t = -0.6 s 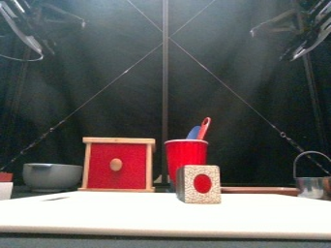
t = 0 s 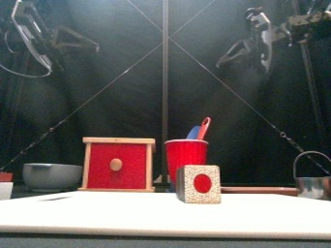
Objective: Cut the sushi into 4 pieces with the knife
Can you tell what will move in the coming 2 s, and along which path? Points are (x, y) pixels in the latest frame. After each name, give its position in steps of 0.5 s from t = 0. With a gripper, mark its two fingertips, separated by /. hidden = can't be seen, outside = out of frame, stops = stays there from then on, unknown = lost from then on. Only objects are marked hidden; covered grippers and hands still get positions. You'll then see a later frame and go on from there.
left gripper: (98, 48)/(97, 51) (103, 66)/(101, 69) (103, 68)/(101, 71) (102, 70)/(100, 73) (102, 72)/(100, 75)
right gripper: (217, 65)/(218, 67) (202, 80)/(210, 94) (199, 95)/(209, 109) (197, 110)/(208, 125) (195, 122)/(207, 137)

